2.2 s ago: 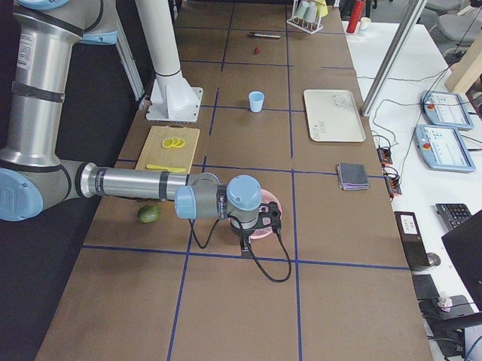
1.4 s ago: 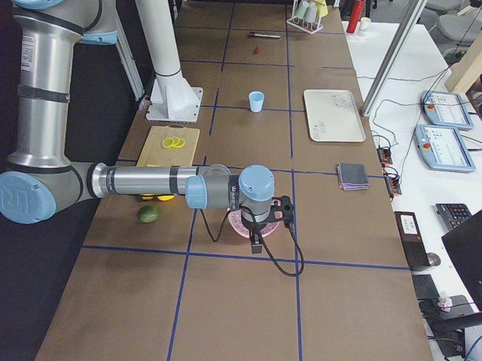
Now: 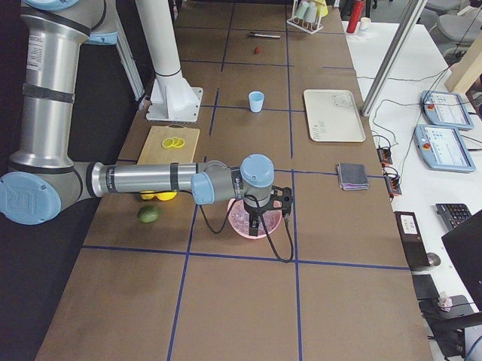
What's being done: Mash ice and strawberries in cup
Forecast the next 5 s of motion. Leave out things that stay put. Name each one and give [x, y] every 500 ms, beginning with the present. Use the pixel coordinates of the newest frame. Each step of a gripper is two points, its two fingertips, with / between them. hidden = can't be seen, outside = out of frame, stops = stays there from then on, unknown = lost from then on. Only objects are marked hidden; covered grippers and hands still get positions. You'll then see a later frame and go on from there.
clear ice cube: [242, 219] [242, 219] [242, 219] [242, 219] [242, 218] [242, 213] [243, 207] [245, 178] [249, 136] [250, 108] [251, 88]
robot's right gripper: [256, 208]/[254, 233] [254, 195]/[248, 217] [251, 195]/[244, 215] [251, 198]/[245, 217] [251, 201]/[245, 218] [251, 202]/[245, 217] [250, 203]/[248, 209] [252, 169]/[250, 175] [252, 121]/[251, 126] [252, 88]/[250, 93] [256, 87]/[254, 91]

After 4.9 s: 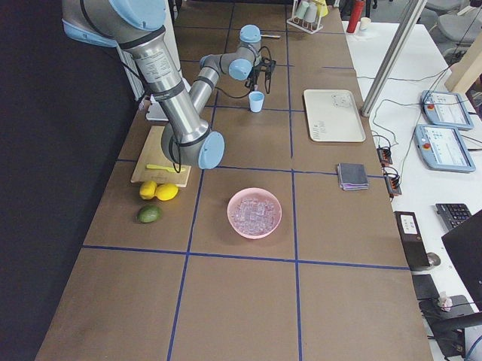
robot's right gripper: [254, 86]/[252, 90] [257, 90]/[255, 94] [258, 86]/[253, 96] [258, 94]/[252, 108] [260, 133]/[258, 150] [256, 171]/[256, 191] [259, 192]/[258, 212] [259, 198]/[258, 218] [256, 201]/[254, 221] [253, 204]/[252, 222] [252, 211]/[252, 219]

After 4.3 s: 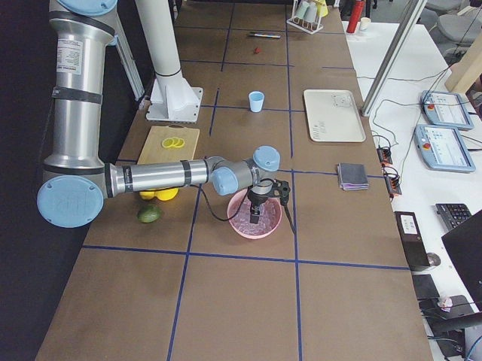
clear ice cube: [254, 221] [254, 216] [253, 210] [253, 187] [253, 149] [253, 113] [252, 93] hidden hidden hidden hidden
robot's right gripper: [254, 203]/[253, 221] [253, 208]/[252, 221] [252, 211]/[252, 216] [253, 190]/[253, 196] [255, 142]/[254, 148] [255, 102]/[253, 106] [258, 88]/[256, 92] [259, 86]/[255, 93] [260, 85]/[253, 95] [262, 105]/[256, 120] [261, 144]/[260, 161]

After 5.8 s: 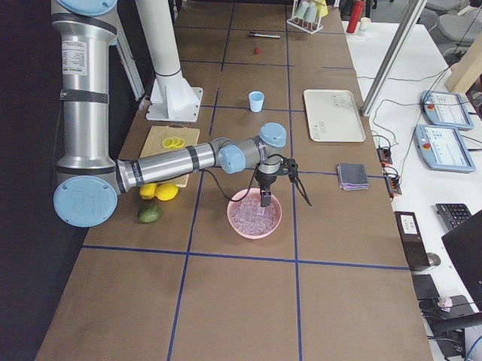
clear ice cube: [264, 217] [264, 217] [264, 217] [264, 217] [264, 217] [264, 217] [263, 216] [263, 194] [263, 158] [262, 124] [259, 114]
robot's right gripper: [261, 186]/[263, 205] [259, 191]/[261, 210] [260, 197]/[261, 216] [261, 201]/[262, 219] [262, 205]/[262, 218] [261, 206]/[261, 219] [260, 207]/[261, 219] [261, 207]/[261, 213] [269, 176]/[269, 182] [264, 116]/[262, 121] [256, 90]/[254, 94]

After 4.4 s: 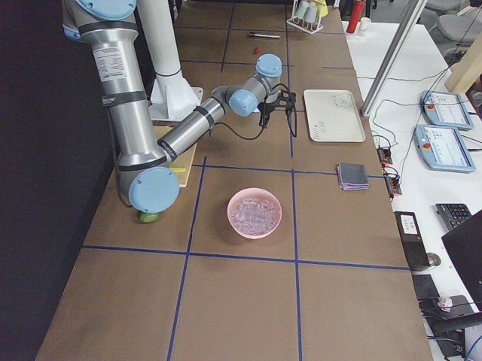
clear ice cube: [263, 126] [259, 115] [255, 104] [252, 94] hidden hidden hidden hidden hidden hidden hidden
robot's left gripper: outside/[260, 1] outside/[260, 1] outside/[260, 1] outside/[260, 1] outside/[261, 3] [263, 11]/[259, 15] [261, 30]/[258, 36] [260, 42]/[258, 48] [259, 46]/[257, 53] stops
robot's right gripper: [266, 121]/[264, 126] [256, 91]/[254, 95] [256, 88]/[254, 92] [256, 91]/[254, 95] [258, 87]/[252, 97] [262, 93]/[254, 107] [262, 115]/[256, 132] [258, 142]/[254, 162] [254, 155]/[251, 176] stops

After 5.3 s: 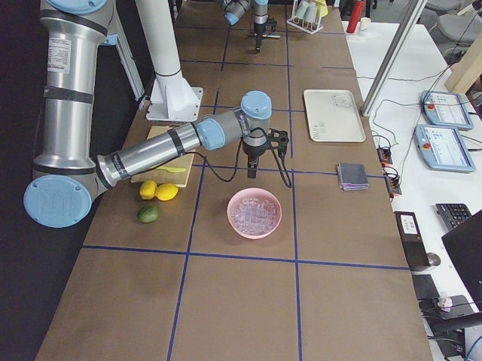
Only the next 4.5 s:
red strawberry: [257, 50] [257, 50] [258, 54] [262, 64] hidden hidden hidden hidden hidden hidden
robot's left gripper: [258, 48]/[257, 54] [257, 50]/[256, 55] [260, 54]/[260, 57] [264, 66]/[265, 67] [258, 86]/[259, 88] [257, 93]/[258, 95] [256, 91]/[258, 95] [261, 79]/[263, 83] [269, 53]/[268, 58] [269, 32]/[267, 38]
robot's right gripper: [255, 156]/[253, 177] [255, 157]/[253, 178] [255, 157]/[253, 178] [254, 157]/[252, 178] [255, 157]/[252, 178] [255, 157]/[252, 178] [255, 157]/[252, 178] [255, 159]/[252, 180] [253, 168]/[252, 190] [254, 181]/[254, 203]

